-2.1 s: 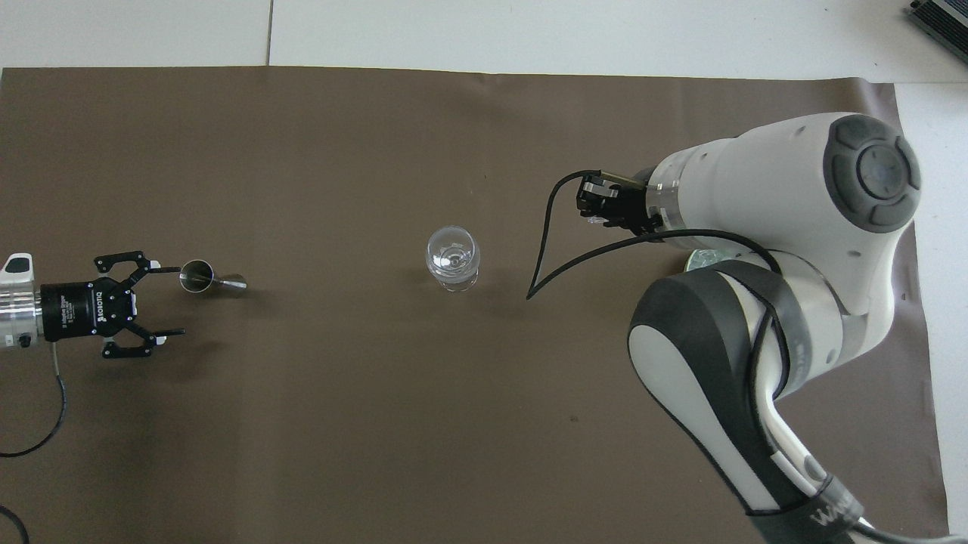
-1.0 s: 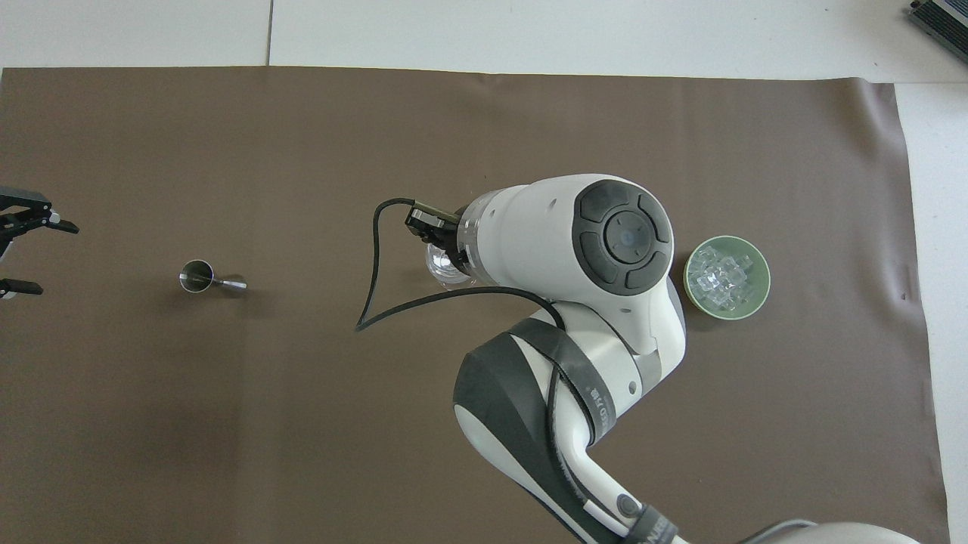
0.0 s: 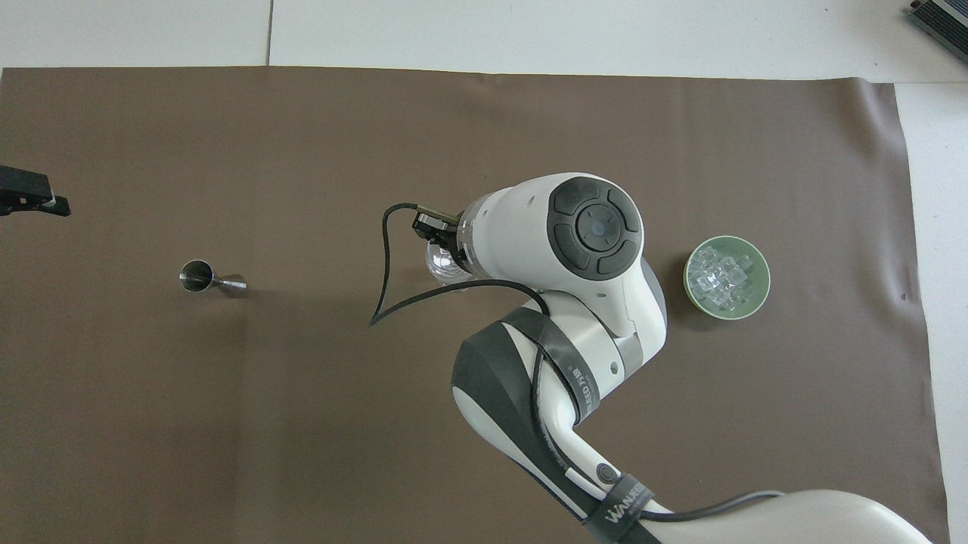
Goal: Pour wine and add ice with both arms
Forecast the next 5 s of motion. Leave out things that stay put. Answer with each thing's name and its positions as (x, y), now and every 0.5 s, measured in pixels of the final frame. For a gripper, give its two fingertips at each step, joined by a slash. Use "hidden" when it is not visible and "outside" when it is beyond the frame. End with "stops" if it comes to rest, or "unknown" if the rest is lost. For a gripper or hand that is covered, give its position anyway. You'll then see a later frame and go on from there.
robot's left gripper: (58, 205)/outside (46, 229)/outside (42, 271)/outside (69, 273)/outside (86, 284)/outside (98, 290)/(10, 290) (96, 294)/(7, 294) (100, 296)/(11, 295) (75, 294)/outside stops
robot's right gripper: (460, 247)/(437, 236) (465, 237)/(441, 225) (584, 232)/(519, 202) (757, 256)/(678, 233) (834, 269)/(750, 254) (878, 292)/(792, 279) (895, 293)/(807, 280) (904, 292)/(817, 278) stops

